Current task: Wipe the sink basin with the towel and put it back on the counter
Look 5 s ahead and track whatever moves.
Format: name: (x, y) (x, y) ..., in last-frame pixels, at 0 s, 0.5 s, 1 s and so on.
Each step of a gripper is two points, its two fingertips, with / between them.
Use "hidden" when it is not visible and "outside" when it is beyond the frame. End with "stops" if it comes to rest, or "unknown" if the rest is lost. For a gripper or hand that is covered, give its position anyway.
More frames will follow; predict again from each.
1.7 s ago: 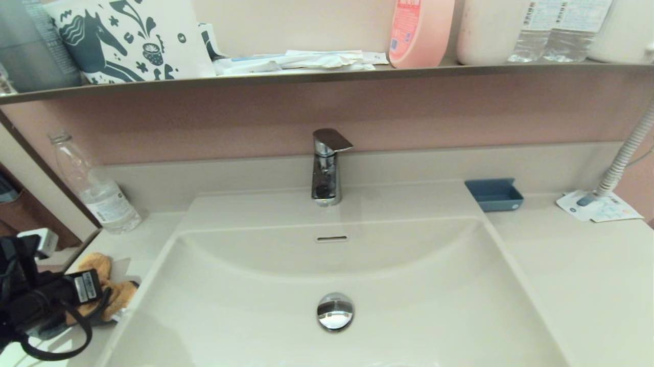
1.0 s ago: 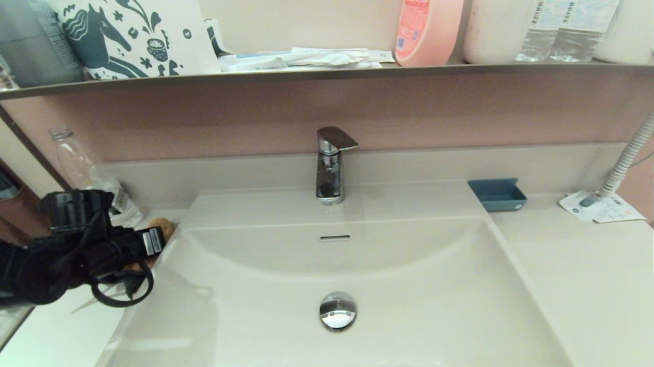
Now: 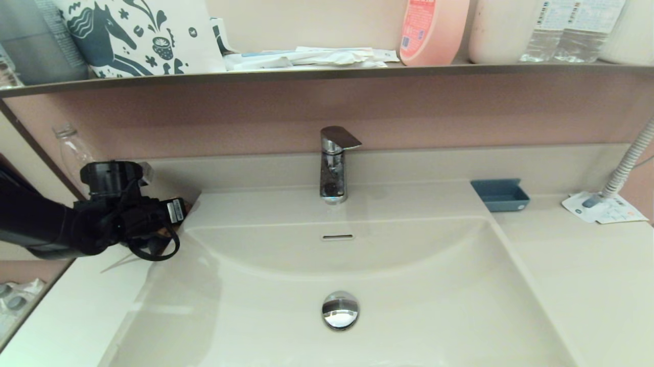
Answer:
orange and gray towel: (161, 229) (159, 229) (146, 241) (134, 254) (127, 260) (125, 259) (136, 248) (151, 230) (153, 229) (158, 230) (158, 236)
robot's left gripper: (197, 213)/(198, 212) (191, 217)/(193, 217) (170, 237)/(171, 236) (149, 243)/(150, 243) (126, 257)/(127, 257) (136, 257)/(138, 256) (160, 228)/(161, 228) (172, 210)/(172, 210) (175, 200)/(176, 200) (186, 204)/(187, 204) (192, 216)/(193, 216)

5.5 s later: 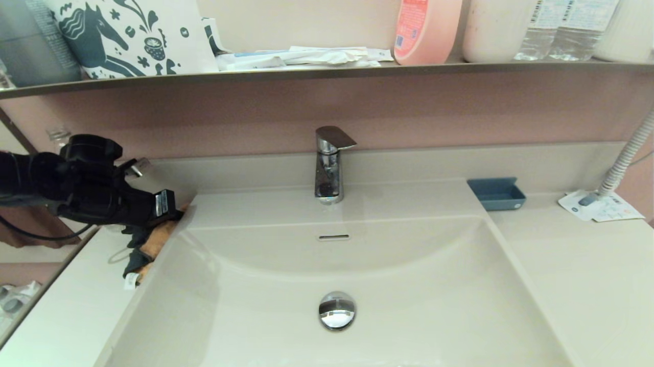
orange and gray towel: (152, 243) (143, 258) (129, 278) (109, 305) (90, 328) (80, 338) (71, 349) (72, 330) (73, 312) (75, 297) (75, 300)
robot's left gripper: (190, 218)/(191, 218) (182, 230)/(183, 229) (170, 254)/(171, 254) (148, 283)/(149, 283) (123, 314)/(124, 313) (94, 345)/(95, 345) outside (76, 350)/(77, 349) (84, 313)/(85, 313) (125, 272)/(126, 271) (126, 270)/(127, 270)

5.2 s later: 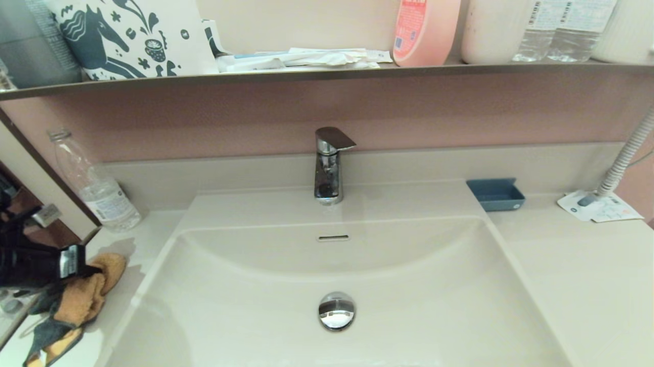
orange and gray towel: (75, 302) (35, 320) (30, 331) (32, 339) (34, 345) stops
robot's left gripper: (101, 276)/(102, 276) (24, 302)/(25, 301) outside outside/(12, 317) (27, 307)/(69, 292) (77, 278)/(78, 277) outside outside outside outside outside

